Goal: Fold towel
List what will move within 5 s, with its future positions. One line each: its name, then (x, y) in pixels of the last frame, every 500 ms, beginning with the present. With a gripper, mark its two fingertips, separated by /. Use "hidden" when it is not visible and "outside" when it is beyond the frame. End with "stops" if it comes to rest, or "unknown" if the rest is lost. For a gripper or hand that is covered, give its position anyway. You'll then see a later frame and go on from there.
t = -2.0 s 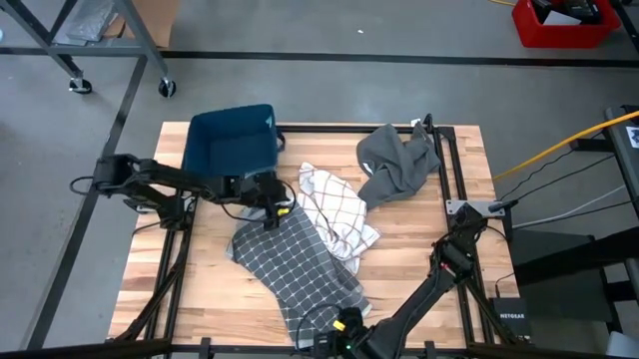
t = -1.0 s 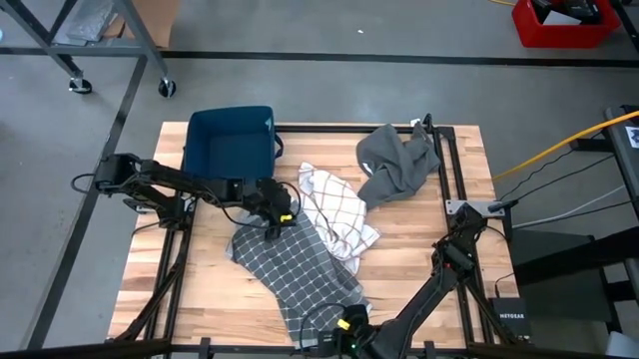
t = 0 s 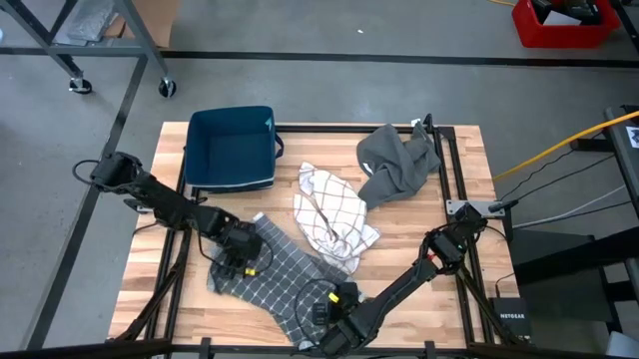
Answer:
white checkered towel: (334, 214) (334, 214) (334, 214) (334, 214) (334, 214) (335, 214) (333, 211) (330, 203) (329, 197) (328, 194) (326, 191)
robot's left gripper: (247, 260)/(244, 266) (248, 265)/(246, 270) (247, 232)/(246, 238) (241, 233)/(241, 239) (240, 233)/(239, 239) (228, 231)/(227, 235) (229, 233)/(229, 235) (234, 239)/(235, 241) (242, 241)/(243, 243) (242, 241)/(243, 243) (239, 246)/(240, 248)
robot's right gripper: (332, 305)/(339, 305) (318, 302)/(324, 302) (327, 312)/(334, 312) (326, 265)/(334, 265) (307, 224)/(314, 223) (313, 212)/(319, 208) (324, 201)/(328, 197) (328, 173)/(332, 169) (315, 184)/(319, 180) (311, 226)/(315, 221) (334, 229)/(338, 224)

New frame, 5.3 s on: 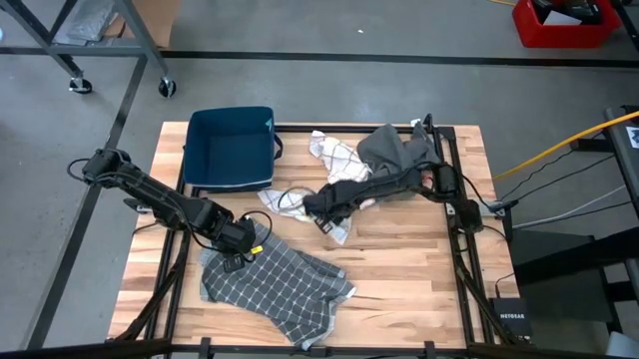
white checkered towel: (326, 189) (321, 168) stops
robot's left gripper: (239, 248)/(239, 250) (238, 249)/(239, 251) (244, 245)/(244, 246) (241, 237)/(242, 241) (246, 219)/(250, 230) (246, 220)/(250, 231) (245, 223)/(249, 234) (245, 224)/(248, 236) (249, 218)/(251, 230) (254, 214)/(254, 226) (254, 207)/(254, 219)
robot's right gripper: (339, 212)/(344, 209) (334, 175)/(340, 173) (316, 189)/(321, 187) (315, 237)/(318, 232) (335, 272)/(339, 266) (346, 288)/(351, 282) (347, 291)/(352, 286) (341, 300)/(345, 295) stops

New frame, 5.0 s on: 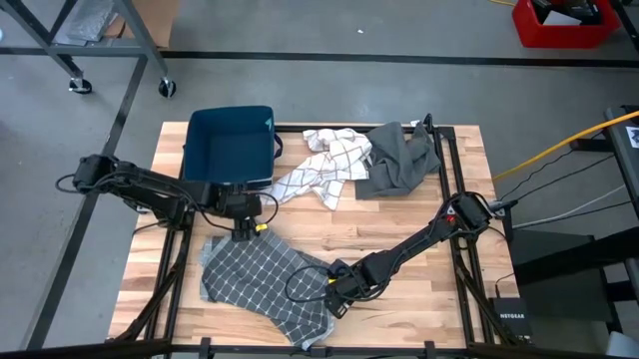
gray checkered towel: (276, 283) (276, 283) (274, 285) (274, 285) (274, 284) (285, 260) (292, 222) (293, 183) (296, 177) (303, 197) (310, 225)
robot's left gripper: (254, 207)/(254, 219) (253, 213)/(253, 224) (251, 223)/(250, 233) (250, 227)/(250, 228) (247, 222)/(247, 222) (250, 206)/(250, 206) (233, 138)/(233, 138) (210, 85)/(210, 85) (203, 91)/(203, 91) (232, 152)/(232, 152) (247, 195)/(247, 195)
robot's right gripper: (343, 298)/(344, 298) (343, 298)/(343, 298) (340, 301)/(341, 300) (341, 301)/(341, 301) (344, 284)/(344, 284) (355, 245)/(355, 245) (368, 180)/(368, 180) (406, 126)/(406, 126) (400, 128)/(400, 128) (388, 156)/(388, 156) (372, 184)/(372, 184)

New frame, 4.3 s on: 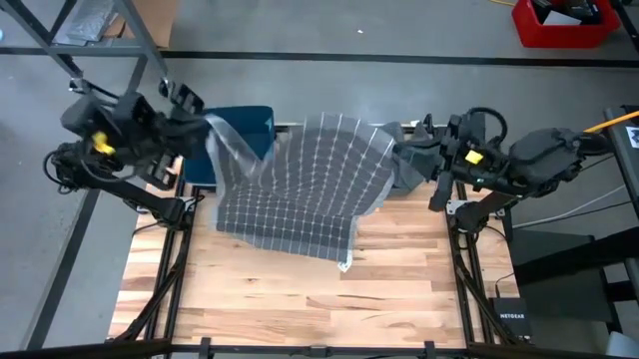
gray checkered towel: (300, 186) (307, 214) (315, 241) (301, 245) (287, 249) (290, 251) (295, 249) (299, 243) (303, 238) (309, 232) (316, 229)
robot's left gripper: (221, 123)/(221, 123) (244, 184)/(244, 184) (239, 207)/(239, 207) (215, 190)/(215, 190) (205, 219)/(205, 219) (215, 216)/(215, 216) (229, 179)/(229, 179) (237, 162)/(237, 162) (256, 165)/(256, 165) (261, 156)/(261, 156) (271, 161)/(271, 161)
robot's right gripper: (392, 147)/(392, 147) (382, 169)/(382, 169) (357, 213)/(357, 213) (352, 224)/(352, 224) (343, 266)/(343, 266) (344, 267)/(344, 267) (353, 246)/(353, 246) (364, 236)/(364, 236) (370, 248)/(370, 248) (364, 221)/(364, 221) (392, 200)/(392, 200)

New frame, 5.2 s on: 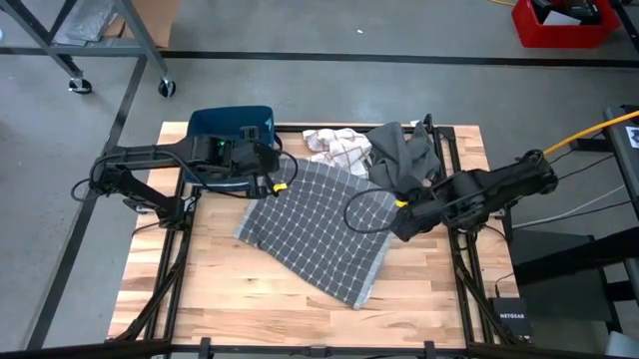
gray checkered towel: (318, 228) (316, 233) (313, 244) (309, 251) stops
robot's left gripper: (270, 159)/(270, 159) (269, 168)/(269, 168) (255, 200)/(255, 200) (249, 220)/(249, 220) (243, 225)/(243, 225) (243, 223)/(242, 227) (248, 206)/(248, 216) (252, 230)/(252, 237) (251, 248)/(250, 255) (275, 254)/(276, 261) (276, 251)/(278, 258)
robot's right gripper: (400, 205)/(400, 205) (389, 218)/(389, 218) (374, 240)/(374, 240) (367, 283)/(367, 283) (360, 292)/(360, 292) (358, 298)/(359, 296) (362, 292)/(364, 289) (364, 277)/(366, 274) (364, 259)/(366, 256) (373, 250)/(375, 247) (367, 259)/(369, 256)

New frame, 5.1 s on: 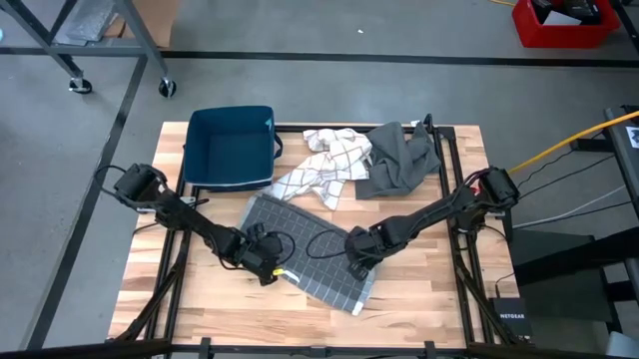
robot's left gripper: (277, 249)/(279, 256) (263, 240)/(263, 247) (271, 248)/(271, 255) stops
robot's right gripper: (362, 265)/(364, 262) (356, 289)/(358, 287) (344, 287)/(346, 286) (352, 293)/(354, 291) (367, 293)/(369, 291) (367, 302)/(368, 299) (363, 299)/(363, 295) (365, 299)/(364, 295) (363, 303)/(362, 299) (365, 295)/(365, 291) (351, 294)/(351, 291)

